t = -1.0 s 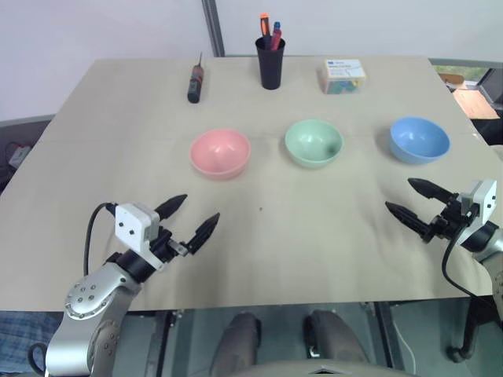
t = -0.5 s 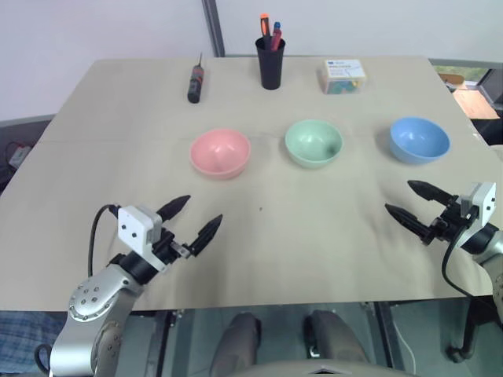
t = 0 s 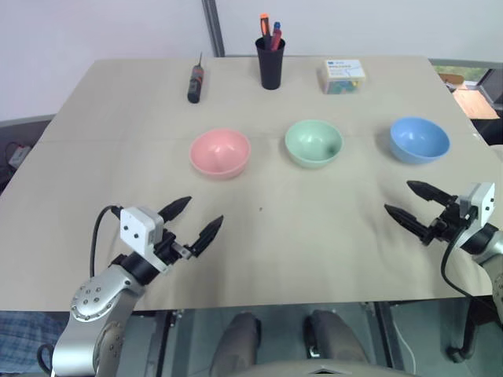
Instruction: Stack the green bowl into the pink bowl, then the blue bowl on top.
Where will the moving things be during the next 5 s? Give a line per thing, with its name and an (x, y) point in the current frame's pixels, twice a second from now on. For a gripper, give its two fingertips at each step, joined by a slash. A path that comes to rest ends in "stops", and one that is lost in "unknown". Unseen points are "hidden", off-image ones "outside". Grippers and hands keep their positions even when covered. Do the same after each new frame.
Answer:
pink bowl: (221, 153) (221, 153) (221, 153) (222, 153) (226, 151) (259, 179) (267, 188) stops
green bowl: (314, 143) (314, 143) (314, 143) (314, 143) (314, 143) (314, 143) (314, 143) (313, 142) (312, 140) (311, 139) (307, 134)
left gripper: (192, 196)/(223, 215) (197, 193)/(229, 209) (219, 163)/(247, 188) (230, 161)/(255, 184) (239, 165)/(251, 176) (271, 200)/(277, 208) (282, 182)/(293, 215) (257, 172)/(274, 207) (223, 178)/(244, 210) (190, 185)/(215, 214) (178, 184)/(203, 214)
right gripper: (406, 181)/(384, 205) (390, 185)/(372, 214) (371, 169)/(354, 206) (371, 166)/(351, 202) (377, 167)/(355, 203) (379, 164)/(357, 200) (381, 165)/(358, 199) (367, 162)/(349, 191) (341, 155)/(330, 177) (314, 149)/(311, 164) (300, 158)/(297, 167)

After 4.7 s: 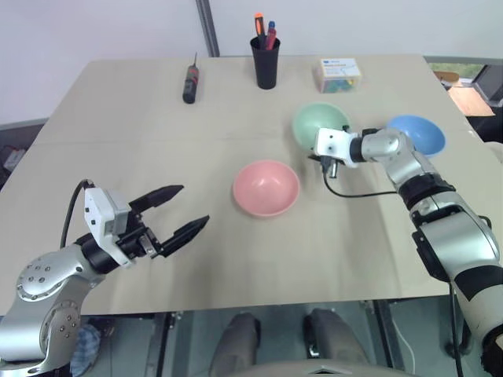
green bowl: (321, 128) (297, 138) (272, 148) (266, 188) stops
blue bowl: (419, 140) (419, 140) (419, 140) (419, 140) hidden (411, 136) (411, 132) (376, 119) (308, 128) (277, 163) (274, 169)
left gripper: (184, 186)/(209, 216) (174, 183)/(198, 212) (163, 179)/(188, 209) (168, 177)/(192, 210) (193, 162)/(216, 199) (228, 148)/(249, 188) (230, 148)/(251, 187) (207, 155)/(229, 191) (170, 169)/(193, 200) (163, 178)/(185, 207) (164, 188)/(188, 216)
right gripper: (311, 149)/(308, 157) (292, 163)/(290, 174) (273, 177)/(271, 190) (277, 173)/(281, 202) (343, 133)/(336, 171) (404, 129)/(387, 153) (398, 136)/(384, 148) (362, 137)/(353, 146) (296, 152)/(293, 165) (287, 179)/(286, 198) (335, 182)/(329, 206)

